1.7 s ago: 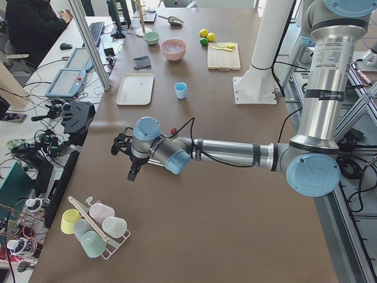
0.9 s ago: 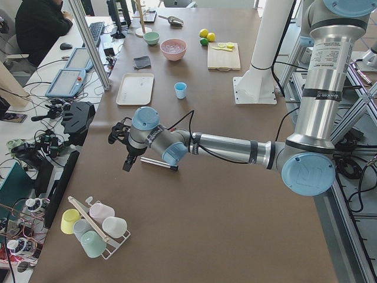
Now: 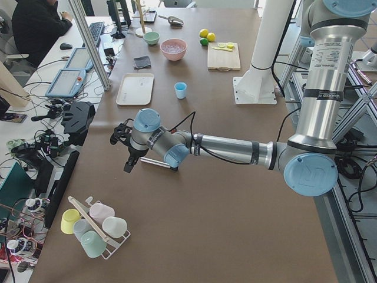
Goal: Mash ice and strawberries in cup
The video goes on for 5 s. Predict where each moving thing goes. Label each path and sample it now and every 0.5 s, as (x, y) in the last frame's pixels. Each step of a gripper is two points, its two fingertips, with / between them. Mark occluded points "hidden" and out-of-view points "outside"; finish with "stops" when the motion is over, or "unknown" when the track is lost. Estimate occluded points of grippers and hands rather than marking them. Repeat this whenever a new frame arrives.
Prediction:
robot's right gripper: (176, 6)/(175, 2) (176, 6)/(175, 2) (172, 7)/(172, 2) (166, 19)/(166, 14) (166, 27)/(165, 22) (165, 33)/(165, 28) (165, 42)/(165, 36) (166, 45)/(166, 39) (166, 48)/(166, 42) stops

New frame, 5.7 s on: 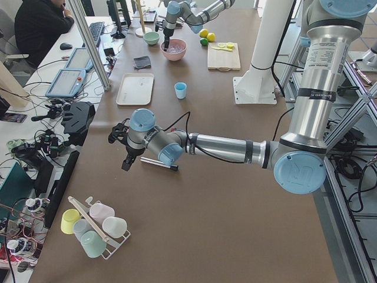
clear ice cube: (165, 49) (165, 49) (165, 49) (164, 48) (164, 46) (163, 44) (164, 50) (165, 57) (167, 64) (173, 72) (179, 80)
robot's right gripper: (165, 52)/(165, 45) (164, 51)/(164, 45) (164, 51)/(164, 47) (164, 51)/(164, 47) (164, 50)/(164, 47) (163, 45)/(163, 42) (162, 41)/(163, 37) (162, 45)/(162, 42) (167, 63)/(168, 60) (176, 78)/(176, 74) (181, 84)/(181, 80)

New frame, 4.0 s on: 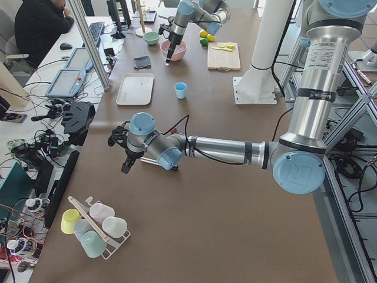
clear ice cube: (167, 64) (173, 72) (179, 80) (181, 83) hidden hidden hidden hidden hidden hidden hidden
robot's right gripper: (167, 63)/(168, 60) (176, 78)/(176, 74) (181, 84)/(181, 80) (181, 85)/(181, 81) (180, 85)/(181, 81) (179, 85)/(180, 80) (178, 85)/(180, 77) (170, 78)/(172, 70) (164, 70)/(166, 62) (159, 59)/(160, 52) (155, 48)/(155, 41)

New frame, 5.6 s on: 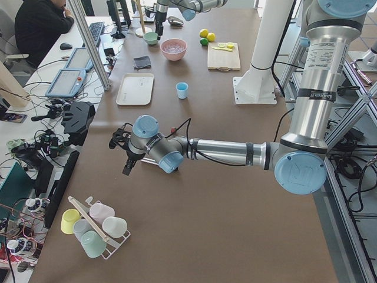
robot's right gripper: (159, 41)/(157, 35) (163, 41)/(161, 35) (164, 41)/(162, 35) (165, 41)/(163, 35) (166, 41)/(163, 35) (168, 41)/(165, 35) (169, 42)/(166, 36) (167, 42)/(165, 37) (169, 48)/(167, 43) (171, 50)/(169, 44) (173, 51)/(170, 45)

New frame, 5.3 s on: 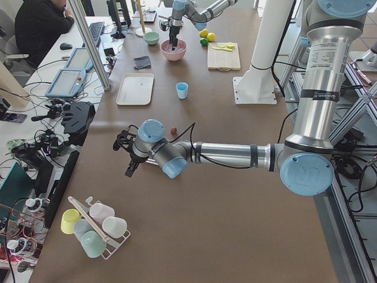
clear ice cube: (173, 50) (173, 50) (173, 50) (173, 49) (173, 48) (174, 57) (174, 66) (176, 73) (178, 79) (181, 85) hidden
robot's right gripper: (173, 51)/(170, 45) (174, 51)/(171, 45) (174, 52)/(171, 46) (173, 51)/(171, 48) (173, 50)/(171, 47) (169, 45)/(168, 42) (170, 57)/(170, 54) (177, 78)/(177, 74) (177, 86)/(177, 82) stops

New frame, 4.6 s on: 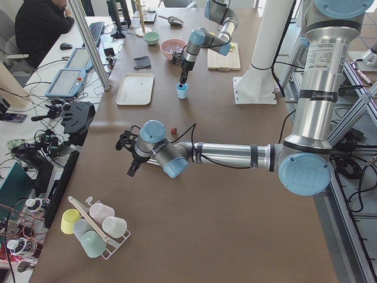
robot's left gripper: (131, 173)/(141, 157) (132, 173)/(141, 157) (131, 173)/(141, 157) (131, 173)/(140, 157) (129, 164)/(139, 149) (142, 148)/(149, 134) (160, 136)/(165, 124) (165, 132)/(169, 120) (169, 135)/(173, 124) (172, 136)/(175, 125) (172, 134)/(173, 128)
robot's right gripper: (180, 88)/(180, 84) (178, 87)/(178, 83) (178, 87)/(178, 83) (179, 87)/(180, 80) (176, 78)/(176, 71) (167, 51)/(167, 45) (162, 29)/(160, 24) (163, 20)/(160, 16) stops

